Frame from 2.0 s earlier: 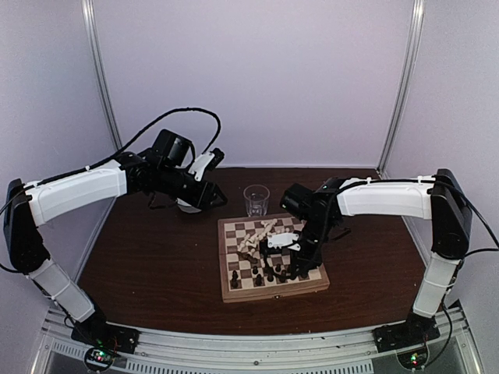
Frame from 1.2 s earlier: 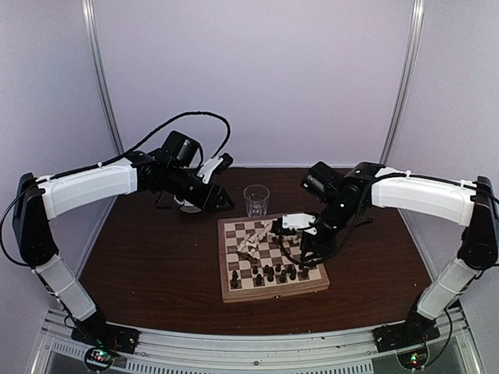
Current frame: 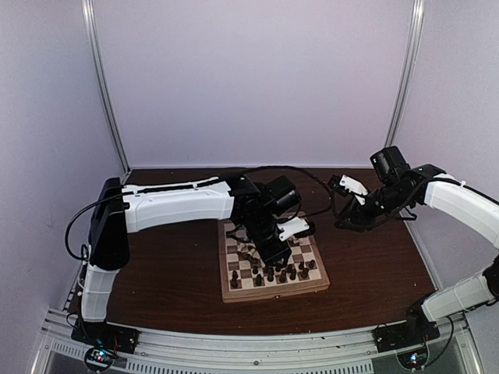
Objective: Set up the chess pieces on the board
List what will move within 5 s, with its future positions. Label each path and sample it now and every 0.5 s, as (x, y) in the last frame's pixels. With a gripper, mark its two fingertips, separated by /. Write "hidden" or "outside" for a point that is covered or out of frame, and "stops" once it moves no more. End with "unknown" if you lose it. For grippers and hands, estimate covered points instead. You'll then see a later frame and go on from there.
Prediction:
tall dark chess piece: (250, 259) (250, 259) (250, 259) (250, 259) (251, 258) (252, 253) (254, 224) (257, 216) (259, 197) (260, 193) (257, 191)
robot's left gripper: (279, 258)/(284, 267) (271, 245)/(276, 254) (241, 230)/(249, 237) (242, 246)/(247, 255) (240, 254)/(243, 263) (241, 258)/(242, 261) (243, 228)/(245, 230) (251, 221)/(252, 221) (255, 206)/(256, 206) (256, 204)/(256, 204) (253, 201)/(253, 201)
robot's right gripper: (336, 225)/(340, 216) (335, 227)/(339, 217) (335, 229)/(338, 220) (334, 231)/(337, 221) (334, 232)/(337, 223) (334, 232)/(337, 223) (323, 218)/(325, 211) (281, 228)/(282, 222) (266, 212)/(266, 207) (263, 210)/(261, 207) (263, 208)/(263, 207)

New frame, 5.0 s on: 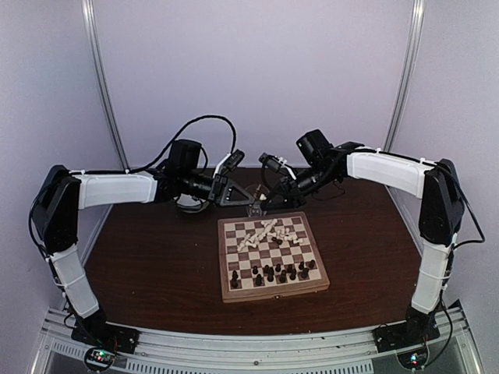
tall dark chess piece: (258, 192) (243, 176) (232, 167) (232, 169) (234, 173) (244, 185) (253, 196) (256, 203) (255, 205) (255, 205) (261, 211)
robot's left gripper: (253, 202)/(253, 201) (238, 188)/(239, 187) (229, 181)/(230, 180) (229, 182)/(230, 181) (228, 182)/(230, 182) (228, 184)/(229, 184) (249, 205)/(249, 205) (251, 212)/(252, 213) stops
robot's right gripper: (263, 208)/(263, 207) (271, 223)/(271, 222) (269, 246)/(270, 244) (265, 245)/(265, 243) (262, 250)/(263, 246) (266, 242)/(269, 235) (274, 177)/(277, 172) (260, 190)/(262, 189) (257, 199)/(257, 197) (258, 203)/(258, 201) (268, 196)/(268, 195)

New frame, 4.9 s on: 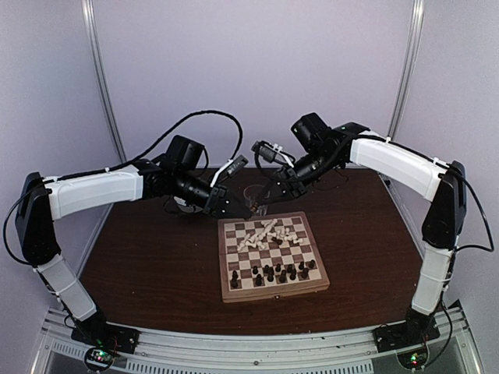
tall dark chess piece: (255, 206) (279, 227) (268, 261) (249, 278) (246, 278) stops
robot's left gripper: (250, 214)/(250, 215) (245, 205)/(246, 206) (220, 182)/(222, 184) (214, 173)/(216, 174) (213, 172)/(215, 173) (213, 172)/(215, 173) (213, 173)/(215, 174) (213, 173)/(215, 174) (214, 173)/(216, 174) (248, 184)/(250, 184) (263, 181)/(265, 180)
robot's right gripper: (260, 202)/(260, 201) (300, 206)/(301, 204) (262, 266)/(261, 262) (247, 276)/(246, 272) (245, 278)/(244, 274) (246, 281)/(245, 276) (247, 281)/(246, 276) (247, 282)/(246, 276) (253, 271)/(251, 260) (283, 201)/(286, 187) (291, 207)/(295, 192)

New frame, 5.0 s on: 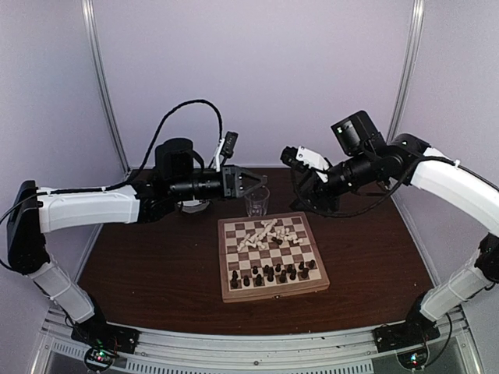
robot's left gripper: (263, 181)/(265, 180) (271, 183)/(273, 181) (274, 185)/(275, 184) (282, 189)/(284, 188) (279, 218)/(281, 217) (232, 234)/(235, 235) (234, 256)/(236, 258) (238, 258)/(242, 264) (237, 256)/(242, 264) (241, 245)/(245, 250) (251, 230)/(255, 229)
robot's right gripper: (291, 207)/(295, 192) (280, 197)/(286, 173) (272, 207)/(274, 181) (292, 220)/(289, 195) (296, 227)/(293, 206) (304, 241)/(303, 221) (303, 245)/(302, 225) (301, 243)/(300, 224) (301, 245)/(300, 226) (294, 245)/(293, 227) (271, 240)/(268, 221)

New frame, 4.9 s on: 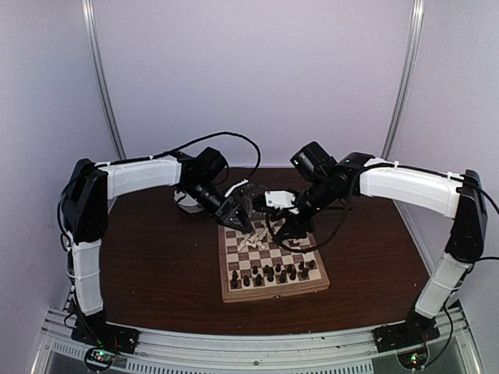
robot's left gripper: (247, 231)/(252, 231) (258, 225)/(260, 220) (259, 225)/(260, 220) (259, 225)/(261, 218) (260, 222)/(261, 215) (260, 219)/(261, 212) (236, 216)/(242, 217) (227, 218)/(234, 221) stops
robot's right gripper: (275, 240)/(272, 221) (263, 236)/(260, 217) (260, 234)/(258, 216) (263, 232)/(260, 214) (261, 233)/(259, 217) (259, 226)/(258, 215) (277, 237)/(276, 227) (280, 255)/(279, 246) (276, 264)/(275, 254) (274, 264)/(272, 255) (273, 266)/(272, 258)

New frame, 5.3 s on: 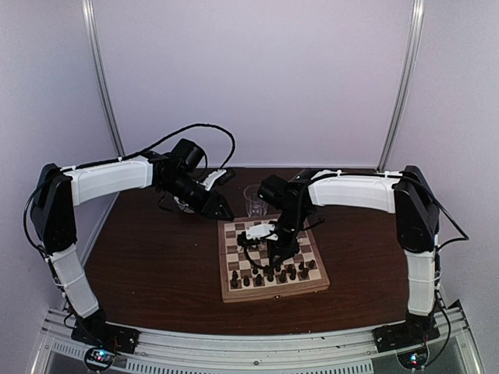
dark chess pawn: (271, 266) (271, 266) (267, 253) (249, 265) (245, 268) (245, 270) (246, 274) stops
robot's left gripper: (226, 217)/(233, 219) (226, 217)/(233, 219) (224, 215)/(231, 217) (203, 196)/(212, 198) stops
robot's right gripper: (272, 265)/(271, 258) (272, 265)/(271, 260) (267, 253)/(267, 250) (243, 260)/(242, 257) (246, 268)/(245, 264) (245, 269)/(244, 266) (246, 272)/(245, 268) (247, 274)/(245, 267) (264, 246)/(264, 239) (277, 240)/(278, 233) (277, 245)/(279, 238)

